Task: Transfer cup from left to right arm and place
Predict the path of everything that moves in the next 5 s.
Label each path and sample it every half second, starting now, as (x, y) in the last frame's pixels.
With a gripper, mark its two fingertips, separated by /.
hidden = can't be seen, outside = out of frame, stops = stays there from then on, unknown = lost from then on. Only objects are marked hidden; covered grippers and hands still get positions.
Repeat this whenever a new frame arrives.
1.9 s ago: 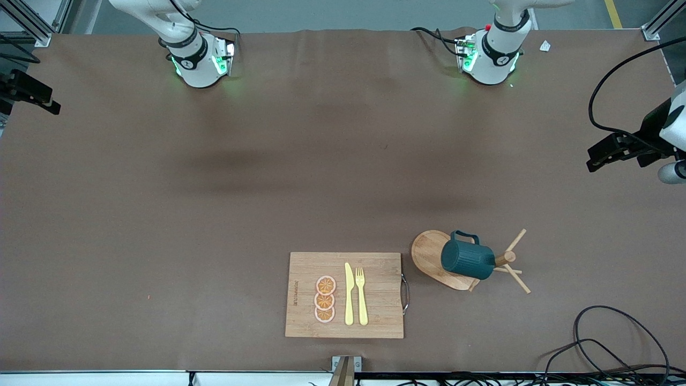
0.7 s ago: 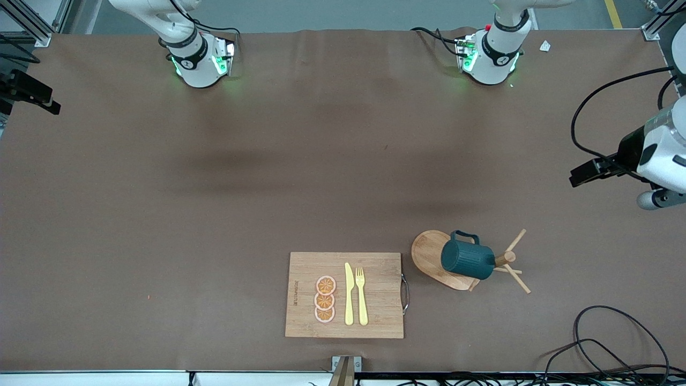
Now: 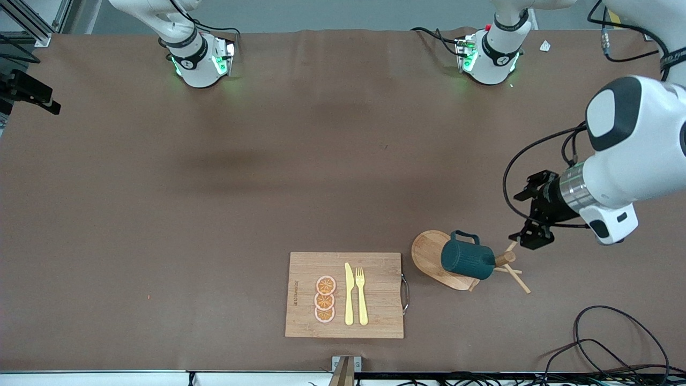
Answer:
dark teal cup: (467, 257) (467, 257) (467, 257) (467, 257) (463, 256) (458, 254) (420, 234) (374, 211) (339, 197) (306, 185) (307, 183)
robot's left gripper: (513, 238)/(517, 201) (503, 276)/(493, 238) (484, 277)/(476, 240) (468, 277)/(462, 241) (464, 275)/(459, 245) (462, 275)/(458, 243) (419, 252)/(421, 222) (351, 212)/(368, 190) (310, 185)/(336, 173) (289, 180)/(314, 175) (294, 182)/(317, 180)
robot's right gripper: (13, 110)/(58, 110) (13, 111)/(58, 111) (13, 111)/(59, 111) (13, 111)/(59, 111) (13, 111)/(59, 111) (13, 111)/(59, 111) (14, 111)/(59, 111) (19, 117)/(63, 117) (38, 142)/(78, 143) (48, 163)/(86, 165) (65, 172)/(101, 177)

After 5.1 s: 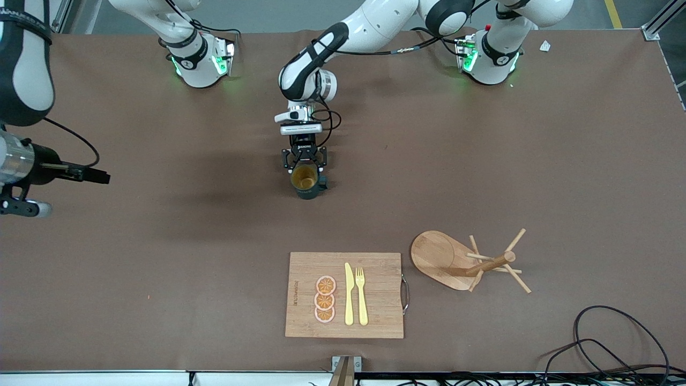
dark teal cup: (308, 182) (308, 186) (309, 187) (309, 187) (309, 187) (309, 187) (309, 187) (309, 187) (306, 188) (296, 189) (269, 179)
robot's left gripper: (295, 181)/(317, 179) (298, 175)/(322, 170) (298, 167)/(325, 156) (329, 175)/(361, 165) (393, 179)/(432, 171) (499, 186)/(544, 183) (558, 184)/(604, 179) (593, 172)/(639, 168) (592, 172)/(638, 167) (581, 163)/(628, 163) (583, 160)/(631, 160)
robot's right gripper: (70, 173)/(107, 179) (112, 173)/(144, 188) (179, 164)/(203, 189) (217, 160)/(229, 191) (266, 151)/(265, 182) (301, 141)/(299, 169) (309, 146)/(305, 173) (310, 158)/(304, 181) (304, 177)/(304, 180) (293, 175)/(294, 176) (266, 168)/(266, 169)

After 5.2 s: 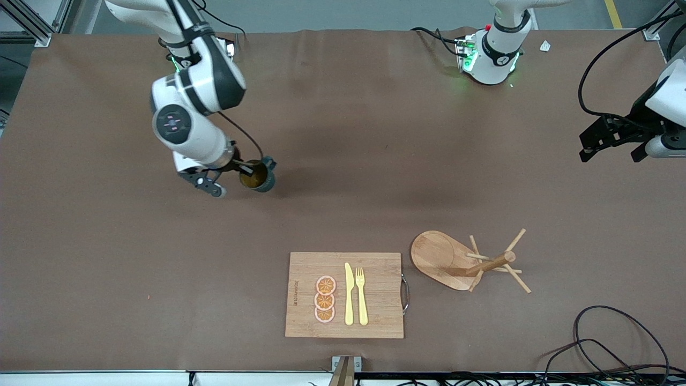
dark teal cup: (257, 175) (198, 177) (162, 187) (151, 195) stops
robot's left gripper: (584, 159)/(632, 159) (582, 158)/(629, 158) (580, 158)/(628, 158) (577, 153)/(624, 153) (578, 153)/(625, 153) (579, 153)/(627, 153) (580, 153)/(627, 153) (580, 153)/(627, 153) (580, 153)/(627, 153) (570, 144)/(617, 146) (572, 144)/(620, 146)
robot's right gripper: (243, 169)/(244, 169) (175, 180)/(177, 180) (140, 197)/(141, 196) (140, 205)/(141, 204) (144, 204)/(144, 203) (145, 206)/(146, 204) (138, 209)/(146, 188) (113, 202)/(136, 178) (89, 189)/(122, 174) (63, 171)/(101, 169) (26, 152)/(70, 152)

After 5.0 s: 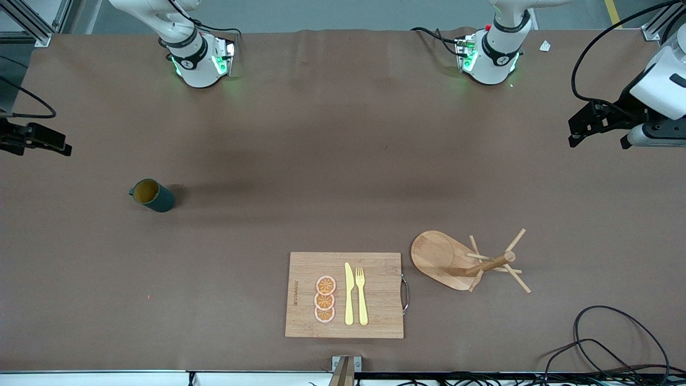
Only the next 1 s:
robot's right gripper: (25, 151)/(69, 152) (18, 143)/(63, 144) (17, 117)/(63, 117)

